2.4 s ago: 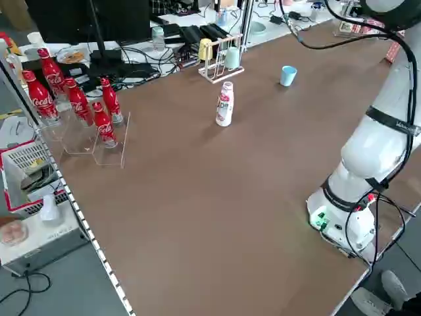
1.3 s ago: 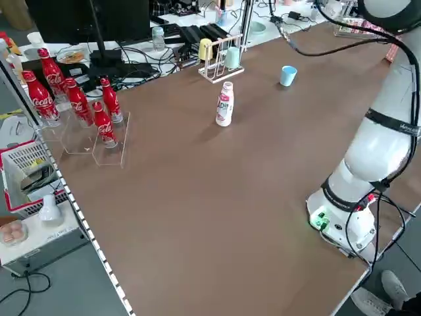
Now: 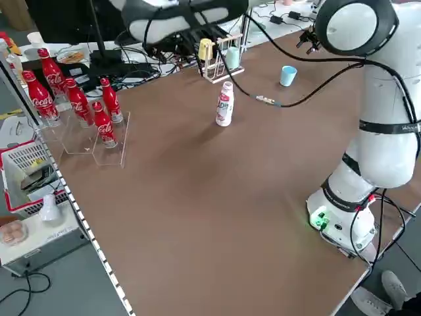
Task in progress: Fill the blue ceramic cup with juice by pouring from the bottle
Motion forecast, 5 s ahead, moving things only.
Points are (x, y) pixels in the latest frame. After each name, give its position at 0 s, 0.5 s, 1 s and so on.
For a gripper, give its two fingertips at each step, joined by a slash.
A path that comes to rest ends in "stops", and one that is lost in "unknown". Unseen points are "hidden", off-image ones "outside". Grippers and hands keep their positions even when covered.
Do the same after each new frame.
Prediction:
white juice bottle with pink label: (225, 104) (225, 104) (225, 104) (225, 104) (225, 104) (225, 104) (225, 104) (226, 102) (231, 93) (236, 85) (242, 77)
left gripper: (201, 53)/(182, 41) (198, 77)/(179, 62) (202, 94)/(183, 78) (209, 105)/(191, 90) (216, 114)/(198, 99) (222, 113)/(205, 100) (227, 112)/(212, 100) (233, 108)/(219, 99) (238, 98)/(224, 89) (243, 87)/(229, 78) (249, 77)/(236, 69)
right gripper: (297, 47)/(308, 54) (293, 52)/(304, 61) (290, 56)/(301, 65) (288, 58)/(299, 67) (286, 61)/(298, 70) (285, 64)/(296, 73) (283, 68)/(294, 77) (282, 71)/(293, 80) stops

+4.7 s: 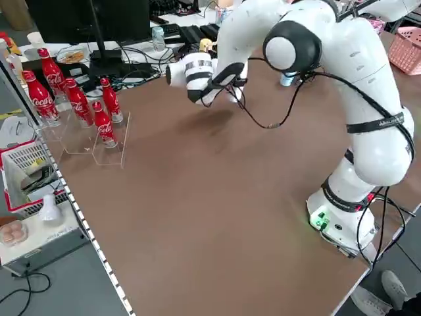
white juice bottle with pink label: (237, 81) (245, 74) (252, 71) (259, 71) (266, 71) (269, 70) (272, 70) stops
left gripper: (245, 83)/(231, 74) (252, 74)/(239, 66) (260, 70)/(247, 63) (268, 69)/(255, 63) (275, 69)/(263, 63) (278, 69)/(267, 63) (280, 69)/(269, 63) (280, 69)/(269, 63) stops

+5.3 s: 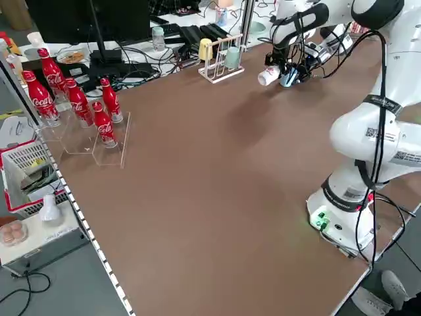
white juice bottle with pink label: (274, 72) (274, 72) (274, 72) (274, 72) (275, 71) (275, 71) (276, 71) (276, 71) (272, 69) (268, 67) (260, 68)
left gripper: (283, 72)/(272, 65) (283, 72)/(272, 65) (283, 72)/(272, 65) (283, 72)/(272, 65) (284, 71)/(273, 64) (285, 71)/(274, 64) (286, 71)/(274, 64) (285, 70)/(273, 64) (281, 68)/(269, 62) (277, 66)/(265, 60) (268, 67)/(256, 61)

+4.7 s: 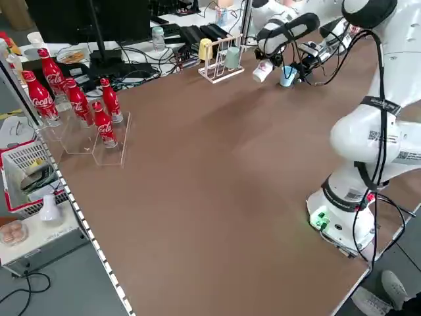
white juice bottle with pink label: (267, 66) (255, 70) (244, 76) (237, 87) (230, 98) (226, 103) (223, 107) (220, 111) stops
left gripper: (276, 65)/(264, 59) (264, 68)/(251, 62) (253, 75)/(239, 68) (245, 88)/(231, 80) (237, 100)/(223, 92) (233, 106)/(219, 97) (231, 110)/(216, 101) (228, 114)/(214, 105) (228, 116)/(212, 105) stops
right gripper: (284, 73)/(293, 82) (283, 72)/(294, 81) (283, 71)/(294, 80) (283, 68)/(295, 78) (283, 66)/(296, 76) (287, 58)/(300, 68) (292, 50)/(304, 59) (297, 42)/(309, 50) (302, 27)/(312, 33) (306, 10)/(316, 14) outside

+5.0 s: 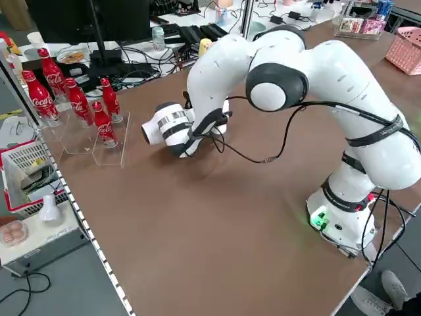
left gripper: (230, 117)/(210, 103) (226, 119)/(207, 105) (220, 120)/(201, 105) (215, 118)/(195, 102) (212, 111)/(191, 95) (213, 85)/(192, 71) (214, 59)/(192, 48) (234, 36)/(209, 32) (239, 26)/(214, 24) (240, 19)/(217, 18) outside

